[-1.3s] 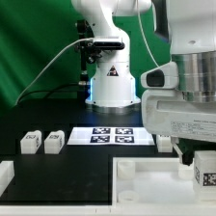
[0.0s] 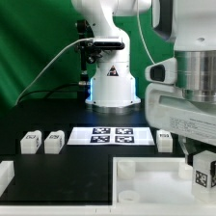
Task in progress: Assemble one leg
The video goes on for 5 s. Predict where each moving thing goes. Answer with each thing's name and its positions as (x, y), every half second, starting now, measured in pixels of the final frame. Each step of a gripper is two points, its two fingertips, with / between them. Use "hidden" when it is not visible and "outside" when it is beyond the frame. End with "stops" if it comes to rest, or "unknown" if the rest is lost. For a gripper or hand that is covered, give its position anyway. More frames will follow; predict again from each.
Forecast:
gripper: (198, 166)/(214, 173) (201, 165)/(206, 173) (192, 164)/outside (182, 168)/outside (182, 171)/outside (194, 168)/(214, 170) (204, 166)/(214, 174) (206, 166)/(214, 175) (201, 161)/outside (204, 165)/outside (192, 167)/outside

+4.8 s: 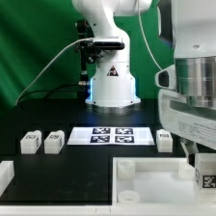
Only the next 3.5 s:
white table leg with tags: (207, 180) (207, 180) (191, 178) (205, 180) (205, 183) (206, 182) (207, 180) (207, 180)
white square tabletop: (168, 184) (168, 184) (155, 182) (168, 184) (168, 178) (168, 179) (167, 184) (167, 184)
gripper: (197, 167)/outside (175, 175)/outside (178, 179)/(204, 180) (193, 178)/(210, 185) (199, 172)/(201, 184) (201, 171)/(200, 183) (208, 140)/(209, 161) (210, 131)/(210, 151)

